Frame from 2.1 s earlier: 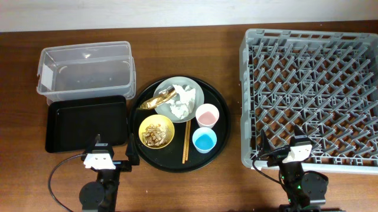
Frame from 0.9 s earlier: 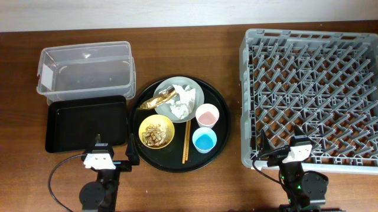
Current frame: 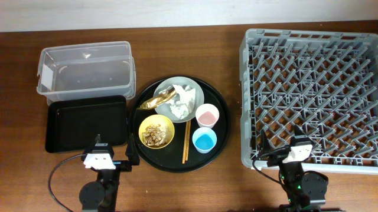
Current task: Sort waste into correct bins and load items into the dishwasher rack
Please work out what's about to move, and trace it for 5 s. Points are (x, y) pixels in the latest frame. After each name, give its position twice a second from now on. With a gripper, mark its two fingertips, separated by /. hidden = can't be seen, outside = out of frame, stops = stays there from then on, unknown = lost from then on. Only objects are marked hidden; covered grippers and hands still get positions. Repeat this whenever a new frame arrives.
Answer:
gold wrapper: (158, 100) (158, 100) (158, 100) hidden hidden (111, 72) hidden (114, 73) stops
small crumpled white napkin: (169, 96) (169, 96) (169, 96) (168, 95) (167, 93) (165, 94) (165, 94) (165, 94) hidden (117, 79) (117, 79)
robot's left gripper: (100, 135)/(131, 134) (97, 134)/(130, 131) (103, 98)/(136, 97) (153, 99)/(172, 107) (157, 95)/(157, 95) (93, 49)/(94, 49) (145, 77)/(166, 84) (165, 97)/(165, 97) (129, 69)/(129, 69) (130, 68)/(148, 72) (178, 102)/(185, 105)

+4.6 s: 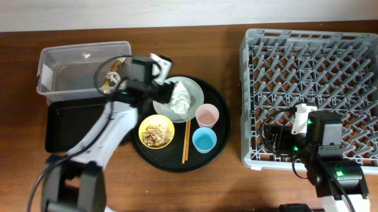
large crumpled white napkin: (179, 98) hidden hidden hidden (104, 84) stops
yellow bowl: (157, 131) (157, 131) (157, 131) (157, 131) (157, 131) (157, 131) (156, 131) (146, 129) (100, 124) (104, 117) (103, 107)
food scraps: (155, 135) (155, 135) (155, 135) (155, 135) (155, 135) hidden hidden hidden (100, 129) (100, 128) (104, 125)
robot's left gripper: (154, 77)/(172, 85) (181, 104)/(181, 104) (129, 71)/(129, 71) (97, 72)/(117, 73) (161, 124)/(178, 125) (164, 134)/(178, 135) (171, 132)/(172, 132) (168, 128)/(168, 128) (113, 113)/(113, 113) (104, 106)/(104, 106) (97, 103)/(97, 103)

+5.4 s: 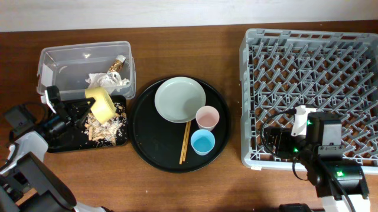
yellow bowl: (100, 104) (118, 97) (157, 125) (159, 129) stops
pink cup: (207, 118) (207, 118) (207, 118) (207, 118) (207, 118) (207, 109) (204, 98) (215, 108) (220, 109) (219, 108) (239, 104)
robot's left gripper: (95, 100)/(95, 100) (111, 93)/(111, 93) (173, 126)/(173, 126) (172, 109)/(183, 112) (190, 109)/(201, 112) (201, 110)/(201, 110) (184, 93)/(184, 93) (206, 104)/(206, 104) (210, 107)/(210, 107) (210, 106)/(211, 106) (188, 108)/(195, 105)
robot's right gripper: (265, 131)/(296, 133) (265, 131)/(296, 133) (265, 131)/(296, 133) (265, 131)/(296, 133) (265, 131)/(296, 133) (265, 131)/(296, 133) (235, 121)/(255, 114) (224, 122)/(230, 107) (219, 124)/(223, 109) (219, 121)/(223, 108) (224, 123)/(233, 118)

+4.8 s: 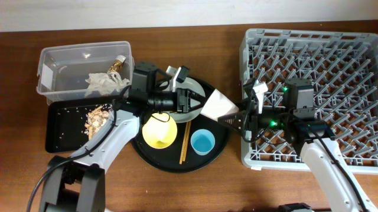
pink cup: (219, 107) (269, 100) (338, 118) (367, 130) (360, 136) hidden hidden (360, 136) stops
blue cup: (203, 142) (203, 142) (203, 142) (203, 142) (203, 142) (201, 142) (185, 92) (186, 90) (191, 88) (193, 91) (207, 92)
robot's left gripper: (206, 103)/(209, 102) (154, 108)/(164, 105) (138, 112)/(150, 109) (138, 112)/(151, 109) (163, 115)/(177, 116) (191, 138)/(196, 140) (178, 91)/(178, 91) (183, 88)/(183, 88) (185, 85)/(185, 85) (188, 90)/(188, 90) (188, 89)/(190, 91)
robot's right gripper: (220, 119)/(225, 110) (265, 112)/(280, 112) (356, 114)/(372, 128) (357, 118)/outside (302, 92)/(325, 108) (262, 99)/(290, 104) (247, 95)/(270, 95) (205, 101)/(209, 84) (204, 114)/(206, 98) (196, 110)/(196, 87) (196, 107)/(196, 93)

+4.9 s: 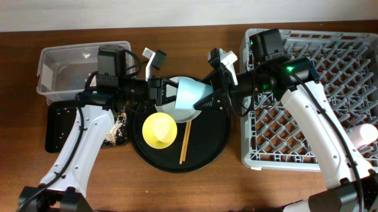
yellow bowl: (159, 130) (159, 130) (159, 130) (159, 130) (159, 130) (179, 117) (226, 82) (274, 48) hidden hidden (290, 81)
blue cup: (194, 94) (261, 86) (343, 112) (334, 113) (332, 114) (332, 114) (332, 114) (332, 114) (332, 114) hidden hidden
robot's left gripper: (190, 91)/(190, 92) (145, 107)/(160, 103) (131, 108)/(148, 105) (130, 109)/(148, 106) (100, 125)/(121, 117) (90, 130)/(112, 117) stops
robot's right gripper: (195, 106)/(195, 91) (256, 91)/(269, 90) (337, 108)/(352, 117) (312, 100)/(330, 114) (207, 104)/(227, 99) (174, 131)/(185, 126) (191, 113)/(192, 113) (286, 57)/(286, 57) (338, 56)/(338, 56) (319, 64)/(320, 64) (299, 85)/(300, 85)

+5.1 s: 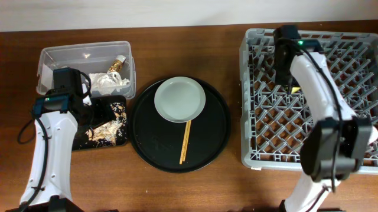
grey plate: (180, 100) (180, 100) (180, 100) (180, 104) (179, 109) (226, 73) (337, 26) hidden hidden (338, 55) (338, 55)
robot's right gripper: (295, 83)/(304, 83) (230, 82)/(246, 82) (199, 104)/(210, 103) (201, 107)/(207, 107) (204, 107)/(204, 107) (257, 62)/(257, 62) outside (374, 58)/(374, 58) (331, 66)/(345, 67) (259, 79)/(276, 82) (186, 124)/(203, 120)

